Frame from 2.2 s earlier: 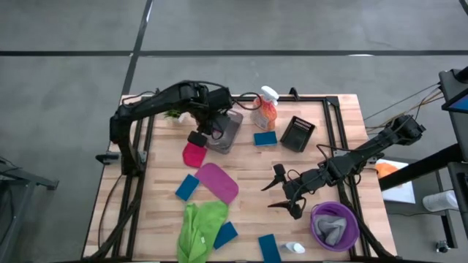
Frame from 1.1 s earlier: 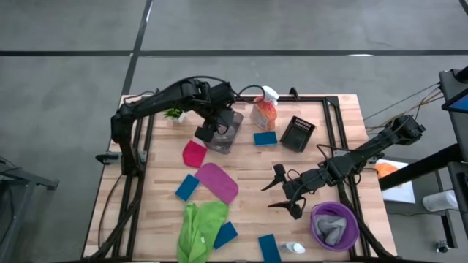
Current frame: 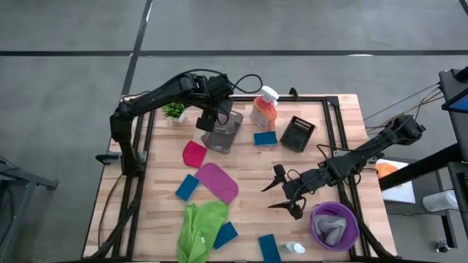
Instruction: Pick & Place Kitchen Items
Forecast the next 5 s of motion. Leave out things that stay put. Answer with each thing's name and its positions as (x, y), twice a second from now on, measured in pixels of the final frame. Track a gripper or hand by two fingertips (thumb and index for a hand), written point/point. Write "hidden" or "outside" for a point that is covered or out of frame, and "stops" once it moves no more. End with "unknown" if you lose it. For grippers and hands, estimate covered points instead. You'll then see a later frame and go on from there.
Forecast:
clear spray bottle with pink trigger: hidden (222, 112) (222, 110) (222, 123) stops
robot's left gripper: (219, 101)/(216, 112) (220, 92)/(217, 104) (218, 86)/(217, 98) (219, 83)/(219, 95) (237, 103)/(236, 115) (220, 125)/(221, 134) (221, 99)/(223, 109) (221, 79)/(223, 88) (227, 96)/(228, 106) (208, 121)/(210, 131) (205, 120)/(208, 129)
robot's right gripper: (267, 207)/(262, 192) (267, 207)/(262, 192) (267, 207)/(262, 192) (267, 207)/(262, 193) (267, 207)/(261, 192) (264, 201)/(260, 187) (263, 198)/(258, 184) (264, 200)/(259, 186) (255, 181)/(253, 167) (236, 136)/(238, 123) (215, 113)/(217, 101)

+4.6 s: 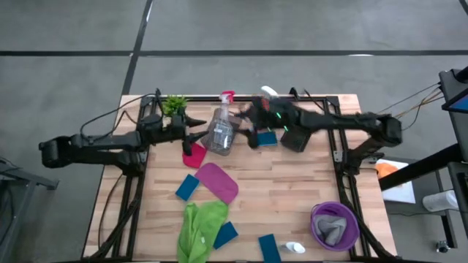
robot's left gripper: (207, 123)/(209, 133) (205, 121)/(208, 130) (206, 123)/(209, 132) (206, 123)/(209, 132) (206, 123)/(209, 132) (206, 123)/(209, 132) (206, 123)/(209, 132) (206, 123)/(209, 132) (204, 126)/(207, 135) (209, 127)/(211, 136) (218, 109)/(221, 118)
robot's right gripper: (231, 127)/(233, 115) (218, 107)/(221, 96) (228, 98)/(233, 90) (230, 95)/(236, 87) (226, 98)/(232, 90) (225, 97)/(227, 95) (224, 99)/(224, 99) (197, 90)/(197, 89) (196, 130)/(196, 130) (230, 159)/(228, 148) (252, 168)/(251, 151)

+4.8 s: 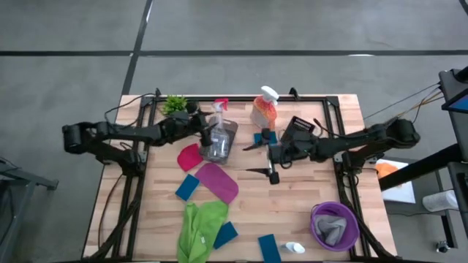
robot's left gripper: (214, 114)/(218, 123) (221, 103)/(224, 113) (221, 101)/(223, 110) (222, 103)/(223, 112) (224, 103)/(224, 112) (224, 108)/(224, 108) (223, 107)/(223, 107) (224, 109)/(224, 109) (224, 97)/(225, 102) (225, 91)/(230, 102) (224, 90)/(229, 102)
robot's right gripper: (246, 168)/(244, 151) (258, 171)/(256, 153) (258, 172)/(256, 155) stops

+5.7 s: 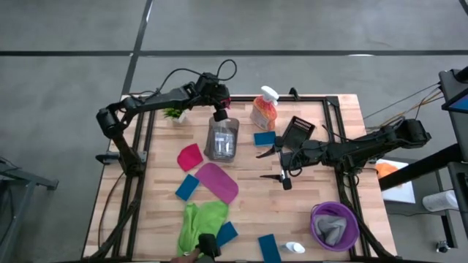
human hand: (199, 259)/(199, 249) (199, 259)/(199, 249) (200, 262)/(200, 254) outside (195, 262)/(191, 255) (192, 259)/(189, 249) (185, 258)/(182, 247) (182, 259)/(178, 249) (182, 259)/(179, 250) (183, 259)/(180, 250) outside
robot's left gripper: (228, 96)/(229, 101) (228, 96)/(228, 100) (228, 96)/(228, 96) (229, 98)/(229, 98) (224, 101)/(224, 108) (220, 94)/(221, 104) (220, 94)/(222, 103) (221, 101)/(221, 110) (224, 105)/(223, 115) (227, 100)/(226, 108) (226, 106)/(225, 113)
robot's right gripper: (259, 176)/(256, 158) (259, 176)/(256, 159) (259, 176)/(256, 159) (260, 176)/(256, 159) (260, 178)/(256, 161) (262, 181)/(257, 165) (263, 183)/(257, 167) (263, 184)/(257, 168) (263, 184)/(257, 168) (266, 188)/(258, 172) (266, 189)/(258, 174)

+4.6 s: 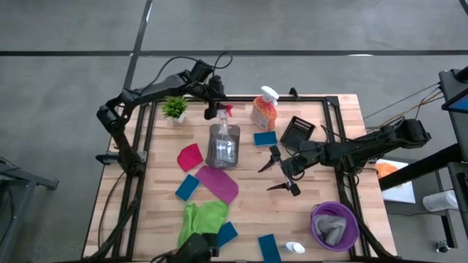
clear spray bottle with pink trigger: (224, 139) (224, 140) (223, 142) (223, 142) (223, 142) (215, 152) stops
gray plastic container: (223, 146) (222, 149) (222, 151) (222, 151) (222, 151) (224, 158) stops
robot's left gripper: (228, 101)/(227, 108) (225, 108)/(224, 114) (228, 104)/(226, 112) (228, 106)/(226, 113) (228, 109)/(227, 115) (224, 111)/(222, 115) (215, 110)/(214, 113) (209, 121)/(213, 131) (202, 129)/(210, 133) (201, 135)/(210, 139) (193, 138)/(202, 139)
robot's right gripper: (266, 189)/(258, 173) (266, 189)/(258, 174) (266, 189)/(258, 174) (267, 190)/(259, 174) (267, 190)/(259, 175) (267, 190)/(259, 175) (267, 190)/(259, 174) (264, 186)/(258, 170) (263, 183)/(258, 167) stops

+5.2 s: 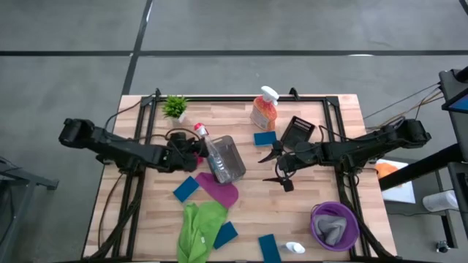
clear spray bottle with pink trigger: (214, 155) (214, 154) (215, 154) (215, 154) (215, 154) (215, 154) (216, 152) (212, 149) (209, 145) (205, 142) (205, 143)
gray plastic container: (224, 159) (224, 159) (224, 160) (223, 161) (223, 161) (223, 161) (223, 161) (220, 162) (213, 163) (205, 163) (205, 163)
purple cutting board: (217, 189) (217, 189) (217, 189) (217, 189) (217, 189) (217, 189) (217, 189) (214, 188) (203, 185) (191, 182) (191, 182)
blue sponge: (186, 189) (186, 189) (186, 189) (186, 189) (186, 189) (186, 189) (186, 189) (184, 190) (179, 190) (174, 191) (174, 191)
robot's left gripper: (195, 137)/(204, 138) (199, 132)/(209, 132) (199, 128)/(208, 128) (210, 131)/(217, 133) (208, 132)/(221, 138) (205, 129)/(219, 134) (208, 128)/(222, 132) (208, 126)/(219, 129) (211, 121)/(216, 123) (224, 115)/(229, 120) (238, 133)/(239, 140)

